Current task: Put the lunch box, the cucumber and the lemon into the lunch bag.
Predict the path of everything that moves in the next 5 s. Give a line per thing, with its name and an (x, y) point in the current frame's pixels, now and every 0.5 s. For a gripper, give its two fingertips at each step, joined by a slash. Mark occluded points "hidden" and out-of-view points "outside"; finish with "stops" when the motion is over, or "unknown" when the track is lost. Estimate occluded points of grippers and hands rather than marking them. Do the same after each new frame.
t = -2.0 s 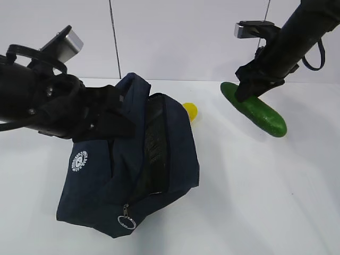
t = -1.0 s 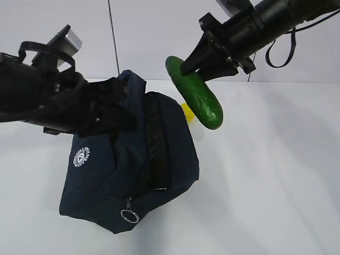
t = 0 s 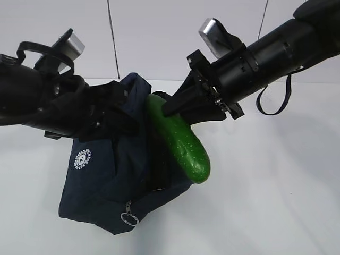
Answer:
navy blue lunch bag: (129, 156) (130, 156) (130, 156) (131, 156) (130, 156) (130, 156) (130, 156) (123, 157) (115, 158) stops
green cucumber: (178, 139) (164, 132) (151, 146) (152, 142) hidden hidden hidden hidden hidden hidden hidden
robot's left gripper: (155, 132)/(156, 132) (155, 132)/(156, 131) (157, 131)/(157, 131) (158, 132)/(158, 132) (158, 132)/(158, 132) (157, 130)/(157, 130) (156, 130)/(157, 130) (142, 130)/(142, 129) (130, 131)/(130, 131) stops
robot's right gripper: (164, 113)/(175, 121) (152, 109)/(161, 119) (134, 117)/(143, 124) (134, 115)/(143, 121) (127, 131)/(141, 135) (154, 115)/(166, 112) (207, 92)/(213, 77) (207, 113)/(205, 96) (195, 109)/(194, 92) (189, 110)/(188, 93) (182, 110)/(185, 92)

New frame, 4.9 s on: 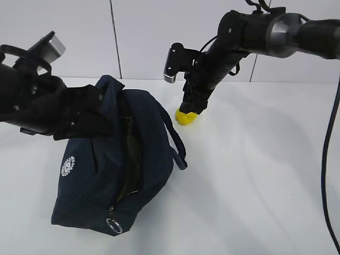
yellow lemon: (186, 114) (186, 114) (186, 114) (187, 113) (189, 113) (189, 113) (189, 112) (189, 112) (194, 118) (181, 78) (169, 57)
robot's left gripper: (129, 131)/(130, 131) (129, 131)/(129, 131) (129, 131)/(130, 131) (130, 130)/(131, 130) (130, 130)/(131, 130) (130, 130)/(131, 130) (131, 131)/(131, 131) (131, 132)/(132, 132) (132, 132)/(132, 131) (134, 130)/(134, 130) (136, 127)/(136, 126)
robot's right gripper: (183, 111)/(185, 93) (178, 99)/(195, 91) (179, 101)/(200, 104) (177, 99)/(197, 105) (179, 107)/(199, 114) (176, 111)/(196, 118) (178, 109)/(196, 116) (181, 109)/(195, 115) (185, 118)/(200, 121) (172, 73)/(188, 75) (165, 50)/(181, 54)

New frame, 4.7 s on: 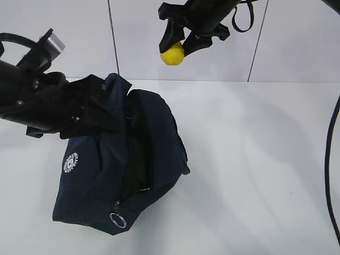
yellow lemon: (172, 53) (166, 61) (160, 68) (148, 86) (141, 113) (144, 128) (138, 135) (141, 140) (144, 145) (147, 150) (146, 150)
robot's left gripper: (136, 128)/(136, 127) (136, 126)/(136, 125) (135, 125)/(136, 125) (135, 125)/(136, 125) (138, 125)/(138, 125) (141, 126)/(141, 126) (141, 126)/(142, 126) (141, 126)/(142, 126) (142, 125)/(142, 125) (138, 118)/(138, 117) (137, 118)/(138, 118)
robot's right gripper: (164, 51)/(180, 54) (169, 59)/(185, 61) (161, 62)/(177, 67) (139, 86)/(152, 95) (133, 105)/(147, 108) (135, 136)/(147, 135) (128, 144)/(139, 135) (133, 147)/(141, 132) (139, 125)/(146, 109) (160, 99)/(174, 97) (163, 118)/(178, 121)

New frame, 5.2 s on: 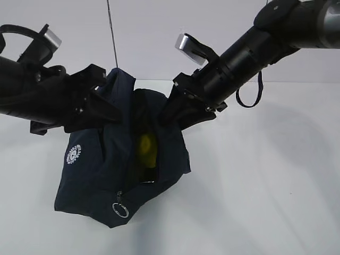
navy blue lunch bag: (121, 151) (120, 151) (130, 150) (146, 145) (160, 142) (163, 143) (168, 144) (173, 147) (178, 149) (175, 148) (173, 143)
yellow lemon: (146, 150) (145, 151) (145, 145) (150, 142) (154, 142) (156, 148) (160, 151) (166, 155) (172, 155) (170, 152) (167, 147)
robot's left gripper: (137, 119)/(138, 118) (139, 124)/(139, 124) (145, 144)/(145, 144) (150, 137)/(150, 137) (156, 133)/(156, 133) (156, 134)/(157, 133) (158, 137)/(159, 137) (161, 145)/(162, 145) (171, 148)/(172, 148) (163, 140)/(163, 140) (162, 125)/(163, 125)
robot's right gripper: (159, 123)/(173, 127) (165, 129)/(166, 129) (166, 114)/(167, 115) (167, 100)/(167, 101) (182, 103)/(183, 103) (187, 103)/(188, 103) (191, 99)/(191, 99) (196, 102)/(196, 101) (201, 108)/(201, 108) (198, 107)/(199, 107) (194, 104)/(194, 104)

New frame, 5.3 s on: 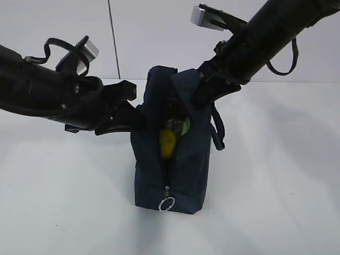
robot's right gripper: (194, 105)/(195, 105) (184, 76)/(198, 73) (186, 66)/(200, 63) (219, 39)/(235, 29) (224, 17)/(243, 10) (220, 64)/(239, 59) (218, 133)/(234, 125) (212, 207)/(225, 192) outside/(200, 234) (181, 243)/(184, 221) (178, 212)/(184, 193)

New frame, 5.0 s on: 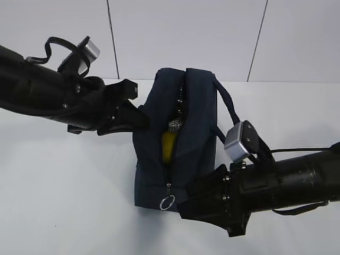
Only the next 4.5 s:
navy blue lunch bag: (176, 141) (179, 142) (186, 139) (189, 136) (191, 134) (189, 132) (186, 131) (183, 130) stops
yellow lemon: (169, 147) (175, 143) (184, 142) hidden hidden hidden hidden hidden hidden hidden
robot's left gripper: (165, 128)/(166, 128) (175, 131)/(176, 131) (183, 119)/(183, 119) (189, 117)/(189, 117) (188, 118)/(189, 118) (189, 119)/(189, 118) (188, 119)/(189, 119) (189, 120)/(189, 119) (189, 120)/(189, 119) (187, 124)/(187, 123)
robot's right gripper: (178, 211)/(184, 193) (182, 217)/(188, 198) (184, 217)/(190, 198) (183, 210)/(190, 191) (178, 205)/(185, 188) (168, 189)/(175, 174) (167, 193)/(171, 184) (165, 181)/(169, 174) (168, 178)/(169, 177) (170, 180)/(170, 179)

